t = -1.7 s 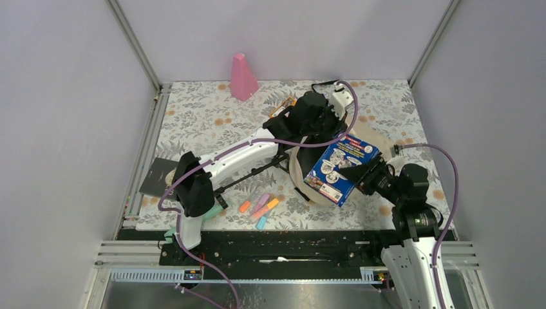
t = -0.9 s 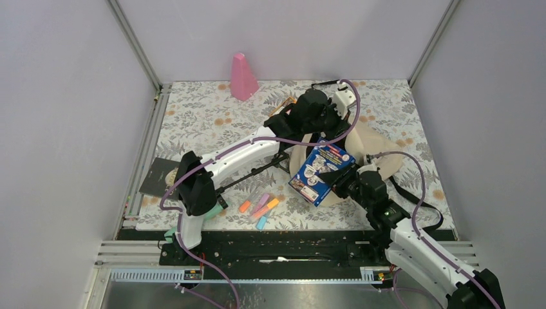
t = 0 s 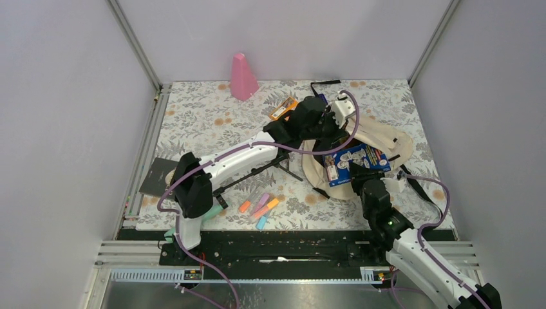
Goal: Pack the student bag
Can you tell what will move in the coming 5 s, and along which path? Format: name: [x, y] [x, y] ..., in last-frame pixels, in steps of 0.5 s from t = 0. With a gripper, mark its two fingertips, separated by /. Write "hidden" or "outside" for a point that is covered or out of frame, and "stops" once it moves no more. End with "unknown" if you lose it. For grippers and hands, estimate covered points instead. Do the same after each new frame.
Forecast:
blue book: [357, 164] [359, 159] [361, 155] [356, 155] [346, 158] [342, 161] hidden hidden hidden hidden hidden
black book with gold moon: [165, 179] [165, 179] [165, 179] [165, 179] [165, 179] [165, 179] [171, 181] [178, 182] stops
robot's left gripper: [347, 133]/[347, 133] [351, 136]/[351, 137] [355, 138]/[355, 138] [355, 139]/[355, 140] [352, 134]/[352, 134] [347, 133]/[350, 136] [320, 130]/[333, 143] [228, 149]/[249, 146] [196, 161]/[216, 150] [189, 160]/[209, 150] [190, 160]/[211, 151]
robot's right gripper: [352, 163]/[354, 167] [358, 157]/[359, 162] [359, 153]/[360, 157] [356, 142]/[359, 157] [351, 143]/[361, 160] [360, 157]/[373, 173] [370, 157]/[392, 167] [334, 156]/[355, 155] [300, 127]/[321, 124] [290, 111]/[308, 110] [298, 115]/[316, 116]

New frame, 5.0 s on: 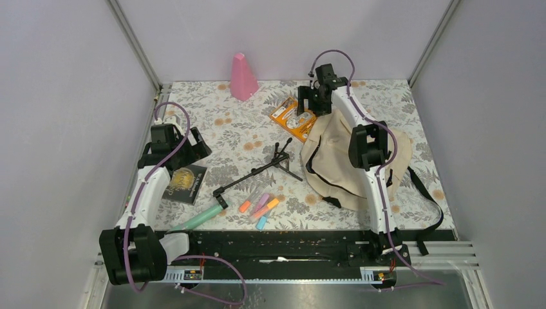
orange book: [294, 118] [292, 119] [290, 121] [285, 123] [279, 126] [276, 125] [272, 123] [270, 120] [270, 121] [271, 112] [279, 90]
black book with gold moon: [181, 183] [181, 183] [181, 183] [181, 183] [179, 183] [173, 182] [170, 181] [170, 181] [170, 181] [172, 181] [177, 182]
black tripod stand: [260, 170] [260, 170] [260, 170] [255, 169] [242, 168] stops
mint green microphone: [194, 222] [194, 222] [194, 222] [189, 222] [175, 222] stops
robot's left gripper: [190, 160]/[210, 151] [191, 160]/[212, 151] [193, 159]/[213, 150] [207, 155]/[226, 146] [237, 137]/[253, 129] [254, 137]/[270, 130] [257, 137]/[265, 134] [258, 137]/[264, 135] [259, 138]/[264, 135] [255, 133]/[267, 128] [232, 92]/[249, 87]
robot's right gripper: [297, 115]/[315, 115] [300, 113]/[318, 115] [302, 115]/[319, 116] [289, 133]/[303, 132] [283, 142]/[298, 146] [280, 131]/[294, 138] [277, 128]/[287, 135] [273, 121]/[279, 128] [267, 124]/[277, 131] [271, 126]/[273, 127] [282, 96]/[284, 97]

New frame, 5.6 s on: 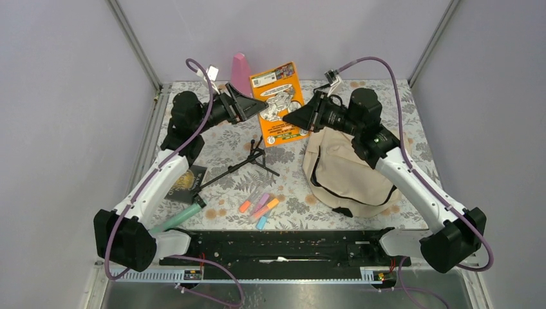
orange book: [279, 104] [274, 112] [270, 120] [273, 128] [278, 136] [284, 145] [312, 139] [371, 151] [399, 174] [399, 183] [385, 193]
robot's left gripper: [258, 106]/[268, 103] [267, 112]/[268, 111] [258, 117]/[260, 117] [269, 134]/[269, 136] [270, 139]/[269, 142] [274, 142]/[274, 145] [272, 132]/[282, 150] [317, 173]/[325, 198] [331, 177]/[337, 202] [337, 175]/[342, 191] [350, 168]/[350, 169]
robot's right gripper: [284, 117]/[285, 117] [283, 123]/[288, 123] [313, 122]/[324, 117] [292, 139]/[299, 135] [285, 145]/[288, 139] [283, 146]/[282, 144] [311, 136]/[313, 135] [370, 148]/[374, 150] [397, 170]/[403, 173] [397, 179]/[403, 182] [384, 185]/[389, 188]

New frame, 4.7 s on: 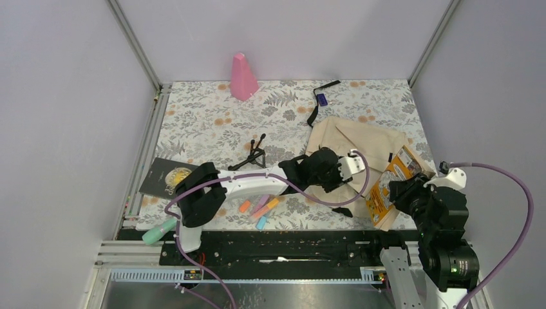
blue book: hidden [344, 170] [344, 169] [344, 168] [344, 168] [347, 174] [350, 177] [351, 178] [351, 178] hidden hidden
orange book: [397, 187] [373, 199] [352, 202] [345, 196] [353, 182] [359, 174] [351, 168] [346, 163] [346, 162] hidden hidden
robot's left gripper: [341, 176]/[344, 183] [353, 158]/[353, 158] [350, 148]/[351, 148] [354, 148]/[354, 148] [357, 144]/[357, 145] [354, 146]/[355, 147] [354, 147]/[355, 147] [352, 146]/[352, 146] [345, 145]/[348, 148] [297, 137]/[316, 152] [211, 145]/[235, 144]
robot's right gripper: [392, 181]/[397, 184] [371, 193]/[376, 196] [346, 197]/[349, 200] [343, 191]/[344, 195] [356, 177]/[356, 181] [370, 169]/[370, 173] [360, 158]/[361, 162] [356, 156]/[366, 172] [370, 165]/[382, 179] [375, 171]/[397, 182] [346, 159]/[367, 161]

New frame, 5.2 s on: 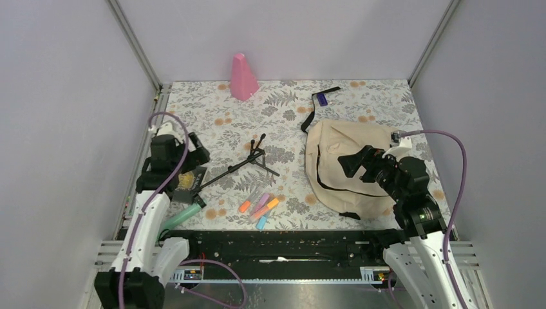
black book with gold moon: [176, 180] [176, 180] [176, 180] [176, 180] [176, 180] [177, 179] [192, 170] [206, 161] [211, 158] [212, 158] [216, 157]
robot's left gripper: [185, 162]/[208, 152] [150, 190]/[164, 169] [139, 197]/[151, 176] [145, 193]/[156, 177] [147, 192]/[161, 174] [150, 199]/[162, 181] [170, 181]/[180, 170] [189, 161]/[199, 152] [181, 157]/[196, 144] [187, 161]/[198, 151] [197, 155]/[199, 153]
robot's right gripper: [339, 157]/[359, 159] [335, 158]/[354, 160] [332, 161]/[351, 161] [330, 163]/[349, 162] [329, 162]/[347, 162] [329, 162]/[346, 162] [326, 161]/[344, 160] [304, 147]/[321, 144] [235, 128]/[254, 123] [221, 141]/[242, 138] [227, 149]/[247, 146]

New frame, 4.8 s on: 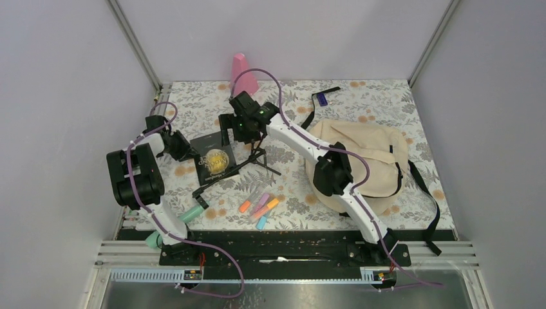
black book with gold moon: [214, 158] [219, 156] [219, 156] [214, 152] [211, 147] [214, 145] [218, 147] [226, 128] [261, 109] [269, 116] [265, 125]
robot's left gripper: [195, 156]/[198, 153] [199, 153]/[199, 153] [200, 152]/[201, 152] [196, 149]/[196, 149] [193, 147]/[194, 147] [205, 145]/[205, 145] [203, 147]/[213, 136] [191, 127]/[207, 119] [218, 116]/[226, 117] [251, 118]/[248, 125] [255, 125]/[254, 126]
robot's right gripper: [224, 145]/[245, 142] [226, 151]/[246, 151] [220, 148]/[237, 152] [218, 142]/[231, 148] [219, 136]/[226, 139] [218, 137]/[221, 138] [221, 140]/[225, 140] [229, 121]/[233, 120] [274, 105]/[277, 105] [284, 113]/[286, 112] [285, 116]/[290, 113]

